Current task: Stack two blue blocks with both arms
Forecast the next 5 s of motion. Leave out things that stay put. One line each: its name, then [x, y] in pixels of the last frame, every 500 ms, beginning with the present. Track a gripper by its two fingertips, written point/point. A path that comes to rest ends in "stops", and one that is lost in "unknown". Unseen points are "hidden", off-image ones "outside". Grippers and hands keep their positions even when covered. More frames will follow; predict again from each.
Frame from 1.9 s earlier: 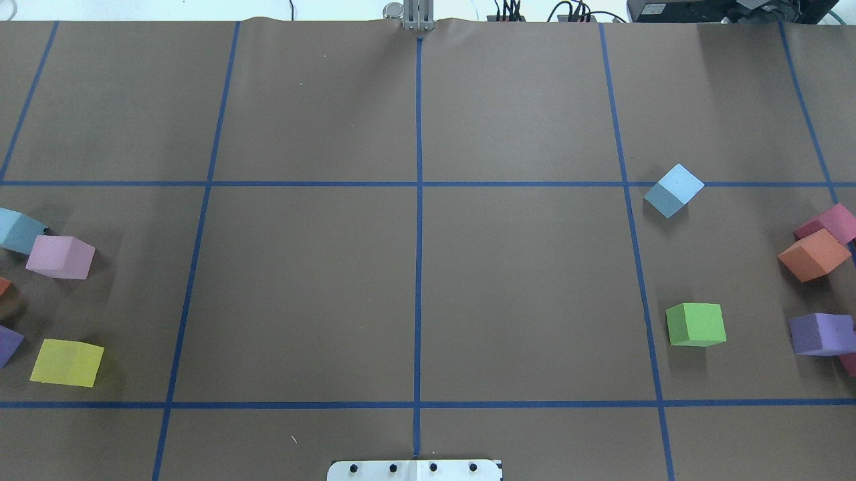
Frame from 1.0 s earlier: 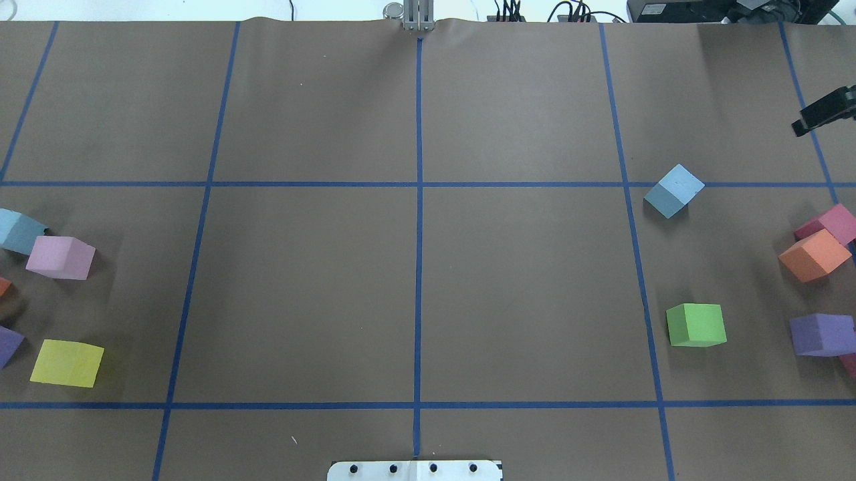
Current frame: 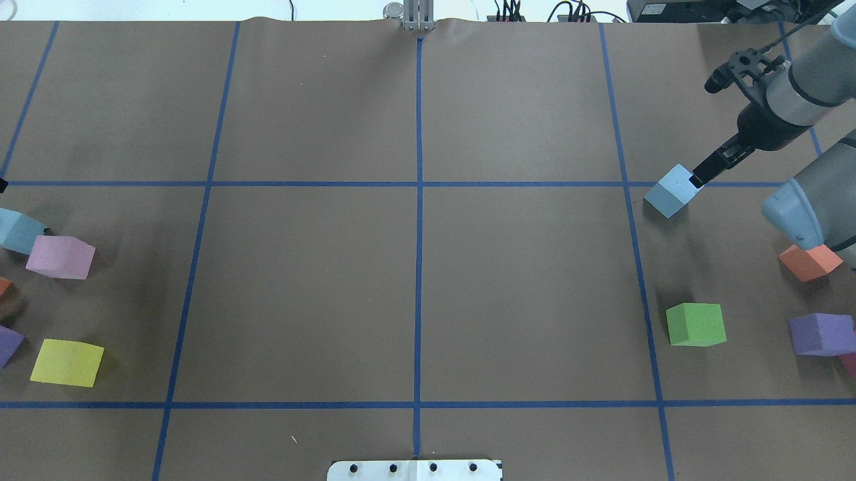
light blue block: [674, 191] [674, 191] [674, 191] [673, 192] [669, 193] [656, 185] [646, 166] [619, 147] [581, 131] [503, 144] [453, 170]
light blue block: [17, 231] [17, 231] [17, 231] [17, 231] [17, 231] [17, 231] [17, 231] [17, 231] [18, 231] [20, 231] [40, 185]
robot's left gripper: outside/[3, 188] outside/[16, 194] outside/[18, 195] outside/[19, 194] outside/[19, 195] outside/[21, 196] outside/[22, 208] outside/[36, 220] outside/[36, 231] [6, 226]/[33, 233] [27, 203]/[52, 208]
robot's right gripper: [694, 183]/[730, 158] [674, 191]/[708, 165] [673, 194]/[705, 169] [667, 203]/[700, 179] [661, 212]/[691, 190] [652, 205]/[672, 189] [635, 176]/[657, 161] [605, 150]/[632, 139] [554, 141]/[584, 134] [484, 153]/[517, 150] [421, 179]/[455, 180]

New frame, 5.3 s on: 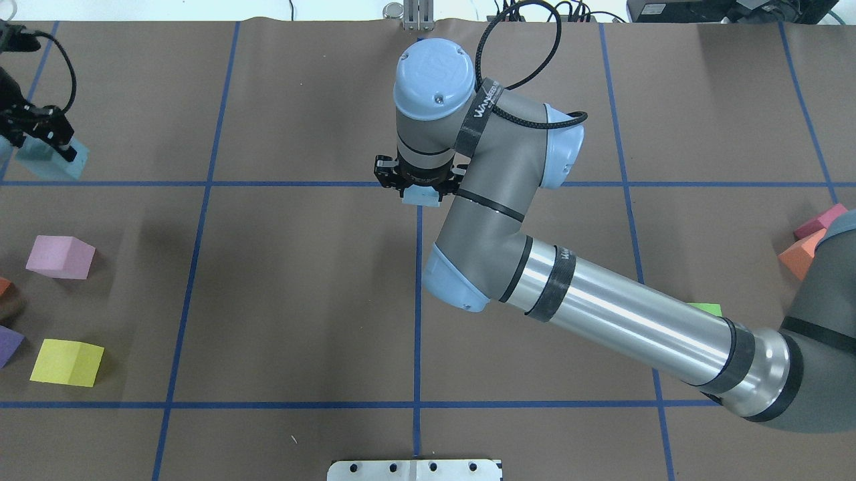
light blue block: [421, 187] [420, 211] [422, 221] stops
light blue block: [52, 156] [107, 122] [165, 115] [228, 133] [307, 153] [385, 172] [404, 194] [413, 205] [419, 205] stops
robot's left gripper: [41, 159]/[71, 161] [88, 119]/[123, 113] [157, 121]/[192, 111] [206, 135]/[239, 124] [304, 161]/[337, 155] [370, 172]/[401, 170] [392, 195]/[422, 194] [399, 205]/[430, 204] [398, 203]/[443, 201] [386, 180]/[438, 176] [247, 118]/[299, 112]
robot's right gripper: [406, 193]/[438, 196] [403, 223]/[434, 224] [403, 232]/[438, 230] [399, 212]/[448, 210] [435, 142]/[486, 142] [511, 115]/[560, 111] [541, 118]/[590, 112] [546, 120]/[594, 114] [546, 120]/[595, 114] [592, 95]/[642, 85] [735, 79]/[789, 75]

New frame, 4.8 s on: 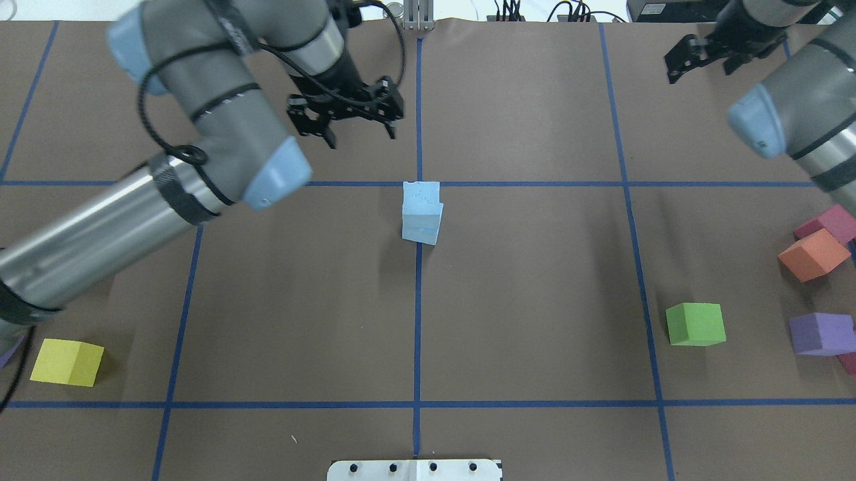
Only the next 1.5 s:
robot's left gripper: [338, 146]/[392, 138] [104, 90]/[154, 90] outside outside
robot's right gripper: [669, 80]/[721, 71] [798, 99]/[853, 100] outside outside

